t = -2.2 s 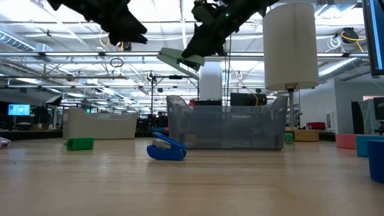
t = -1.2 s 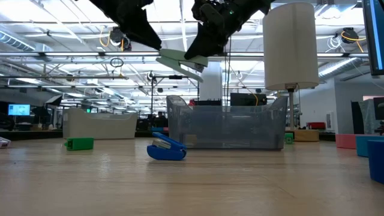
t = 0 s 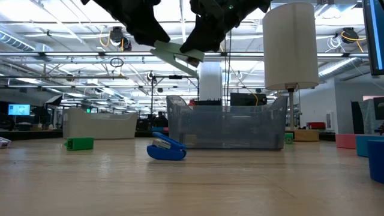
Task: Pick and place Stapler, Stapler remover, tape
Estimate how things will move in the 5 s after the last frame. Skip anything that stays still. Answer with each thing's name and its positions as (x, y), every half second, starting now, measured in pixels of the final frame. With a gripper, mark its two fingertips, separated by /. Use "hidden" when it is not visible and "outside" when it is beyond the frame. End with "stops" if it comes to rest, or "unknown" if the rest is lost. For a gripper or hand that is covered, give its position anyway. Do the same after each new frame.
pale green stapler: (179, 57) (178, 56) (176, 56) (174, 59) (161, 66) (149, 70) (141, 68) (133, 62) (113, 29) (54, 17) hidden
robot's left gripper: (172, 48)/(172, 41) (178, 54)/(177, 50) (175, 58)/(175, 56) (172, 60)/(172, 57) (158, 68)/(158, 66) (145, 72)/(145, 70) (138, 70)/(139, 68) (131, 63)/(133, 58) (112, 33)/(116, 25) (41, 12)/(50, 3) outside
robot's right gripper: (183, 50)/(184, 53) (182, 48)/(184, 52) (181, 47)/(183, 51) (181, 47)/(183, 52) (182, 48)/(185, 54) (192, 60)/(194, 64) (210, 51)/(211, 54) (242, 46)/(243, 49) (257, 51)/(257, 52) (262, 52)/(262, 53) (262, 52)/(262, 53)

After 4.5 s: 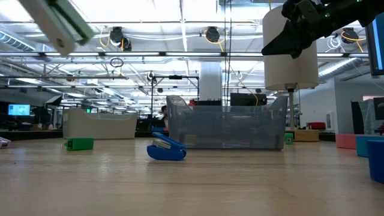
robot's left gripper: (41, 12)/(50, 3) outside outside outside outside outside outside outside (31, 14)/(41, 6) (87, 11)/(95, 4) (109, 21)/(113, 17)
robot's right gripper: (262, 52)/(262, 53) (262, 52)/(262, 53) (262, 52)/(262, 53) (262, 52)/(262, 53) (262, 52)/(262, 53) (262, 52)/(262, 53) (262, 52)/(262, 53) (262, 52)/(262, 53) (263, 51)/(263, 52) (272, 42)/(272, 44) (283, 49)/(283, 50)

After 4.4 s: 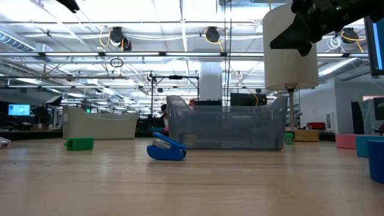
robot's left gripper: (79, 11)/(87, 3) (104, 16)/(110, 11) (120, 45)/(120, 45) (110, 52)/(110, 52) (96, 57)/(97, 57) (102, 65)/(102, 64) (105, 68)/(106, 67) (106, 67)/(106, 66) (106, 67)/(106, 66) (111, 44)/(111, 43) (102, 24)/(102, 22)
robot's right gripper: (271, 44)/(271, 46) (282, 51)/(282, 52) (293, 41)/(292, 43) (297, 57)/(297, 59) (295, 54)/(294, 56) (294, 53)/(294, 55) (294, 53)/(294, 55) (294, 53)/(294, 55) (293, 50)/(292, 52) (294, 44)/(293, 47) (292, 39)/(291, 41)

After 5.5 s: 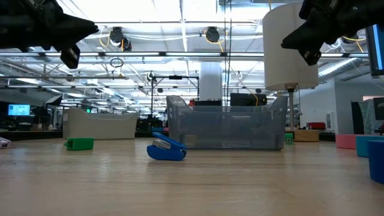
robot's left gripper: (96, 25)/(95, 23) (100, 28)/(99, 26) (103, 31)/(102, 29) stops
robot's right gripper: (283, 43)/(282, 46) (290, 45)/(289, 47) (340, 78)/(339, 80) (359, 90)/(359, 92) (364, 97)/(366, 99) (362, 104)/(368, 108) (357, 115)/(367, 120) (357, 115)/(367, 120) (355, 115)/(367, 120) (355, 112)/(365, 118) (348, 115)/(362, 119)

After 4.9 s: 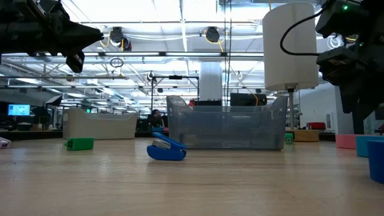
pink tape roll: (354, 142) (354, 142) (354, 142) (354, 142) (354, 142) (354, 142) (354, 142) (354, 142) (356, 142) (363, 142) (363, 142)
robot's right gripper: (351, 114)/(365, 119) (344, 115)/(360, 120) (350, 124)/(367, 127) (357, 125)/(374, 127) (362, 113)/(381, 116) (361, 112)/(380, 115) (365, 118)/(383, 119) (365, 126)/(383, 126) (374, 138)/outside (376, 149)/outside (372, 149)/outside

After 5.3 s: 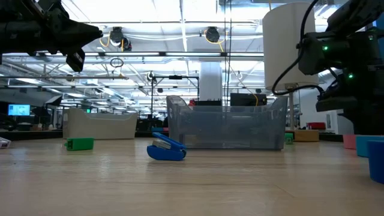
pink tape roll: (363, 142) (362, 140) (316, 95) (277, 50) (272, 40) (268, 29) (268, 29) (267, 30) (260, 32) (247, 28) (233, 24)
robot's left gripper: (101, 31)/(100, 29) (101, 31)/(100, 29) (101, 31)/(100, 29) (101, 30)/(100, 27) (101, 28)/(100, 26) (98, 15)/(96, 13) (96, 9)/(95, 6) (102, 18)/(97, 8) (107, 31)/(100, 9) (113, 31)/(111, 11) (150, 30)/(155, 14)
robot's right gripper: (377, 149)/outside (374, 144)/(377, 144) (317, 107)/(320, 109) (273, 63)/(275, 66) (262, 43)/(263, 46) (262, 43)/(263, 46) (262, 43)/(262, 46) (262, 44)/(263, 48) (260, 46)/(261, 50) (236, 40)/(236, 44) (227, 38)/(227, 41)

